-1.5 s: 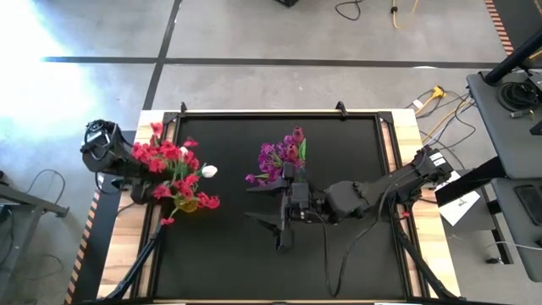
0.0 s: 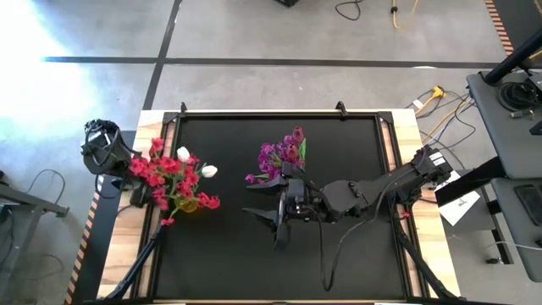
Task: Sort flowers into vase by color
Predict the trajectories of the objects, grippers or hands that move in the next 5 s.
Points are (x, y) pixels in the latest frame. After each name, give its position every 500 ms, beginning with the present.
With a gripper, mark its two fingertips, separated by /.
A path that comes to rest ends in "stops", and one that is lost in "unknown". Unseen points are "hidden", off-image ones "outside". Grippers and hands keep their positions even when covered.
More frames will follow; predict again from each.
red flower sprig: (159, 169) (165, 173) (164, 173) (163, 179) (165, 176) (174, 169) (169, 164) stops
left gripper: (174, 191)/(175, 188) (175, 193)/(177, 189) (174, 195)/(178, 186) (169, 199)/(177, 182) (159, 207)/(171, 184) (142, 230)/(161, 204) (152, 275)/(166, 258) (153, 259)/(158, 253) (133, 271)/(137, 266) (131, 266)/(135, 261) (133, 255)/(137, 251)
right gripper: (241, 209)/(245, 187) (241, 209)/(245, 187) (242, 209)/(245, 187) (243, 211)/(246, 189) (252, 223)/(251, 200) (293, 258)/(271, 230) (317, 274)/(305, 249) (316, 268)/(302, 249) (323, 266)/(310, 250) (342, 252)/(331, 239) (363, 236)/(354, 225)

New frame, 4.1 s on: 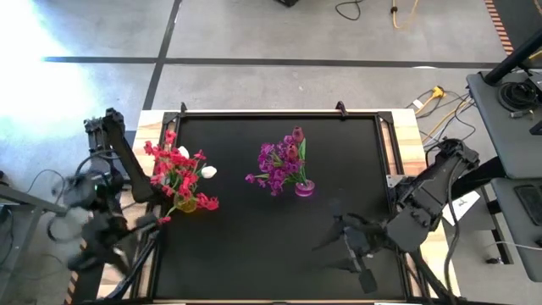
left gripper: (129, 274)/(133, 269) (131, 263)/(135, 259) (133, 253)/(137, 249) (135, 243)/(140, 240) (149, 243)/(153, 239) (161, 243)/(165, 239) (167, 245)/(171, 241) (172, 246)/(175, 243) stops
right gripper: (324, 266)/(312, 250) (346, 249)/(335, 236) (367, 232)/(359, 222) (389, 215)/(383, 208) (370, 221)/(365, 215) (355, 225)/(351, 220) (351, 226)/(347, 220) stops

